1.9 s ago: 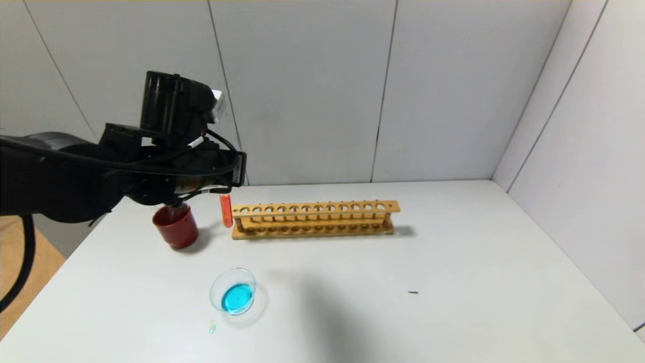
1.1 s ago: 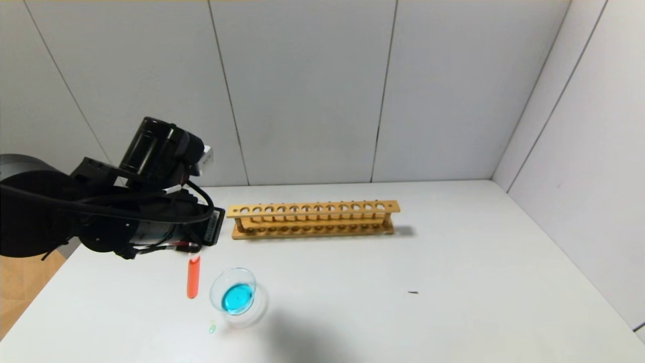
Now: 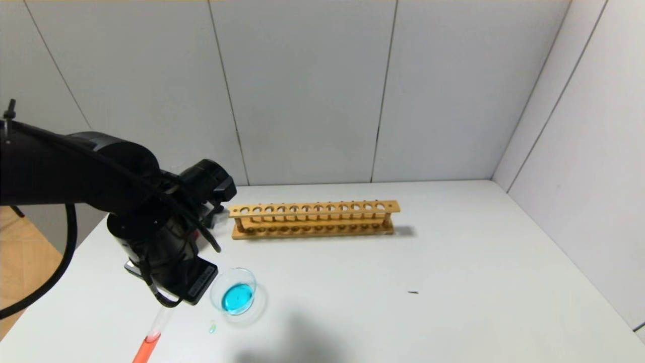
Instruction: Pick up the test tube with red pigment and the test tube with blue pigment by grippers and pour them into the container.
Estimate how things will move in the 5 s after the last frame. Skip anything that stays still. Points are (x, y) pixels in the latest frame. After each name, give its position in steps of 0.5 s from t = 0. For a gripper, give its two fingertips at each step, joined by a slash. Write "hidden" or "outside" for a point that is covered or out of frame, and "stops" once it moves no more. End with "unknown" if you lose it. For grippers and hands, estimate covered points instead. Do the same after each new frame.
robot's left gripper: (184, 288)/(192, 292) (194, 290)/(202, 294) (188, 293)/(195, 299) (186, 296)/(193, 302) (193, 295)/(199, 301) (198, 294)/(204, 300) (193, 300)/(200, 306) (189, 304)/(195, 310) (187, 308)/(193, 314) (190, 307)/(196, 314) (194, 302)/(200, 308)

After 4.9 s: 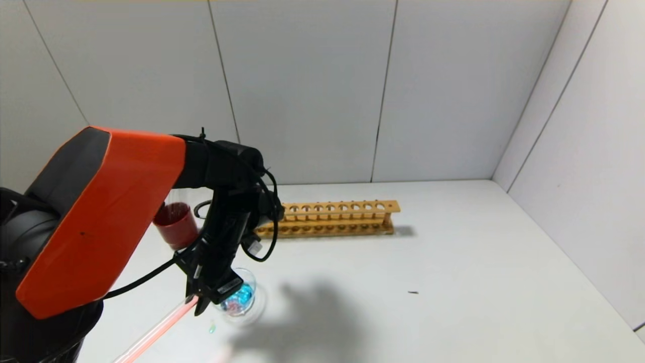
test tube with red pigment: (164, 326) (169, 325) (170, 323) (168, 320) (166, 309) (165, 301) (165, 295) (166, 291) stops
robot's left gripper: (193, 303)/(199, 309) (202, 300)/(207, 307) (205, 299)/(211, 305) (203, 294)/(208, 301) (199, 287)/(203, 294) (201, 287)/(205, 295) (202, 288)/(206, 296) (202, 287)/(205, 295) stops

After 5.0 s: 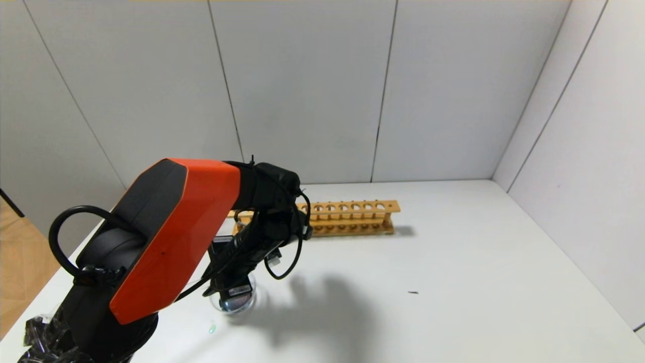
test tube with red pigment: (167, 286) (168, 286) (168, 286) (168, 285) (172, 283) (176, 271) (175, 244) (174, 217) (168, 200) (157, 191) (156, 190)
robot's left gripper: (206, 283)/(208, 291) (207, 283)/(209, 291) (206, 281)/(209, 290) (207, 281)/(209, 290) (200, 271)/(205, 278) (209, 244)/(217, 249) (205, 221)/(213, 224) (186, 189)/(195, 190) (164, 161)/(173, 161) (148, 153)/(157, 152) (149, 158)/(157, 156)

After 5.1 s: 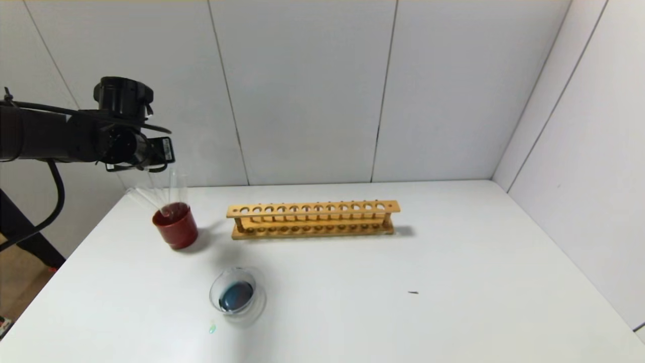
test tube with red pigment: (157, 191) (162, 196) (164, 197) (168, 203) (173, 208) stops
robot's left gripper: (151, 160)/(159, 159) (155, 170)/(163, 169) (155, 174)/(163, 173) (151, 176)/(167, 173) (135, 175)/(180, 168) (122, 163)/(173, 159) (61, 146)/(128, 144) outside/(11, 141) outside outside outside

